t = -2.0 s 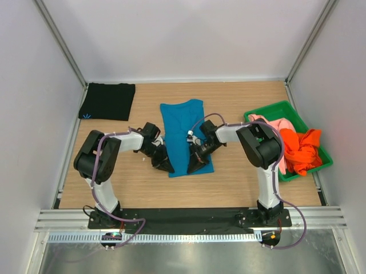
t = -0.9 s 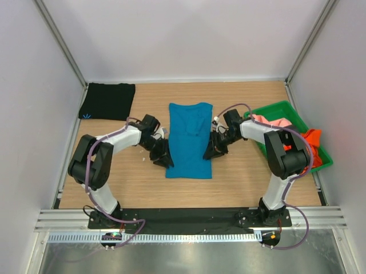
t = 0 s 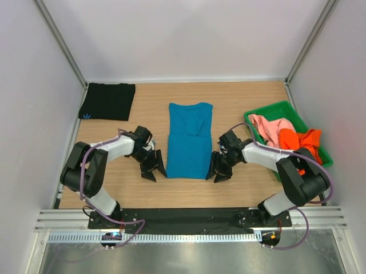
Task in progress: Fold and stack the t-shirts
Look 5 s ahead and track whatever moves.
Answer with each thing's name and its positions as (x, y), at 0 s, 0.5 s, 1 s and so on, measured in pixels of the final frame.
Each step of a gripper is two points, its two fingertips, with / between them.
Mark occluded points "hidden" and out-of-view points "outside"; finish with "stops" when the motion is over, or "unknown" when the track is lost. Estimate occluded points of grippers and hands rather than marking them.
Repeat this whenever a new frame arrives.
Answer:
blue t-shirt: (190, 141) (190, 141) (190, 141) (190, 141) (190, 141) (189, 142) (189, 148) (190, 161) (190, 159) (190, 154) (189, 151)
robot's left gripper: (157, 180)/(167, 175) (161, 180)/(170, 173) (164, 180)/(170, 175) (166, 179)/(170, 175) (166, 177)/(171, 173) (168, 174)/(168, 174) (165, 182)/(165, 182) (163, 189)/(163, 189) (160, 180)/(160, 180) (160, 166)/(160, 166) (165, 147)/(165, 147)
robot's right gripper: (207, 178)/(214, 181) (206, 174)/(213, 179) (205, 173)/(212, 177) (205, 173)/(212, 177) (205, 173)/(212, 177) (208, 176)/(208, 176) (210, 184)/(210, 184) (210, 197)/(210, 197) (210, 187)/(210, 187) (209, 174)/(209, 174) (209, 159)/(209, 159)

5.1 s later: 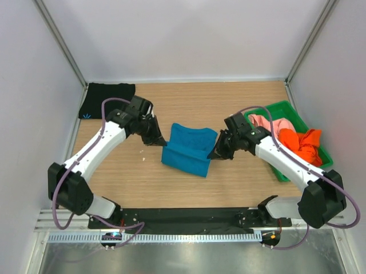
blue t-shirt: (189, 150) (190, 148) (190, 147) (190, 146) (191, 145) (191, 144) (191, 143) (192, 143) (193, 140) stops
robot's left gripper: (166, 144)/(166, 144) (171, 132)/(171, 132) (175, 125)/(175, 124) (176, 122)/(176, 122) (177, 124)/(177, 123) (169, 118)/(175, 115) (177, 135)/(179, 134) (177, 146)/(177, 145) (179, 139)/(179, 139) (187, 124)/(188, 124) (181, 123)/(182, 122)
robot's right gripper: (209, 157)/(209, 157) (211, 148)/(211, 148) (211, 142)/(211, 142) (211, 137)/(211, 137) (212, 137)/(212, 137) (213, 122)/(220, 127) (213, 136)/(213, 136) (202, 135)/(202, 135) (207, 123)/(207, 123) (208, 123)/(208, 124) (213, 124)/(213, 125)

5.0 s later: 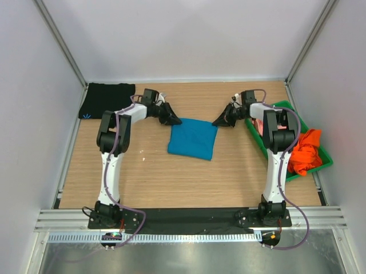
robot's left gripper: (181, 123)/(182, 122) (182, 124)/(183, 122) (178, 149)/(179, 148) (176, 146)/(178, 144) (169, 162)/(170, 161) (177, 143)/(179, 142) (177, 139)/(180, 137) (186, 121)/(188, 119) (181, 119)/(185, 115) (160, 108)/(173, 107) (166, 122)/(178, 122)
robot's right gripper: (213, 124)/(213, 125) (192, 130)/(193, 130) (191, 150)/(191, 150) (188, 153)/(188, 153) (197, 159)/(197, 159) (198, 159)/(198, 159) (203, 150)/(203, 150) (206, 130)/(206, 131) (211, 128)/(212, 129) (211, 141)/(217, 144) (215, 150)/(224, 153)

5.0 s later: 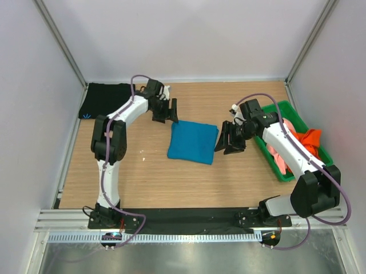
blue t-shirt: (193, 142) (194, 143) (195, 144) (187, 140) (171, 133) (149, 118) (131, 107) (124, 103) (116, 101) (112, 100) (110, 100)
robot's left gripper: (166, 122)/(178, 122) (174, 126)/(186, 125) (183, 127)/(185, 127) (179, 127)/(179, 127) (164, 111)/(165, 111) (145, 97)/(146, 98) (132, 82)/(132, 82) (123, 81)/(123, 81) (114, 78)/(114, 78) (111, 75)/(111, 75) (110, 77)/(110, 78)
robot's right gripper: (215, 150)/(224, 153) (219, 154)/(228, 157) (219, 154)/(227, 157) (219, 156)/(228, 160) (216, 158)/(225, 160) (212, 160)/(221, 162) (211, 158)/(220, 161) stops

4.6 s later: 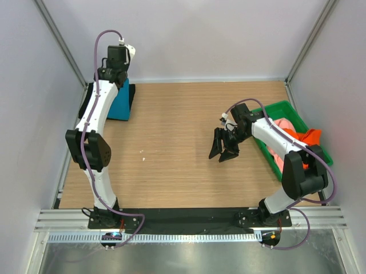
robot's left gripper: (111, 76)/(111, 76) (109, 77)/(109, 77) (111, 75)/(112, 75) (112, 75)/(113, 75) (110, 77)/(110, 77) (102, 88)/(103, 88) (83, 85)/(100, 86) (87, 79)/(106, 74) (96, 87)/(96, 87) (102, 93)/(102, 93) (98, 90)/(98, 90)
robot's right gripper: (210, 157)/(219, 161) (209, 157)/(218, 160) (209, 158)/(218, 161) (209, 159)/(218, 163) (208, 158)/(217, 162) (206, 156)/(215, 161) (204, 151)/(213, 156) (205, 148)/(215, 153) (206, 150)/(216, 154) (204, 151)/(214, 155) (202, 150)/(212, 154)

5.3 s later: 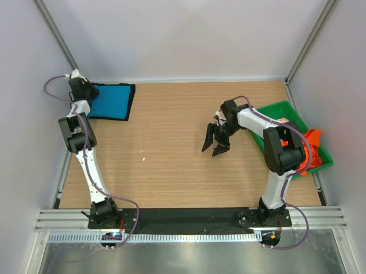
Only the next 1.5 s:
robot's left gripper: (97, 89)/(97, 89) (93, 82)/(93, 82) (96, 87)/(96, 87) (126, 72)/(130, 70)

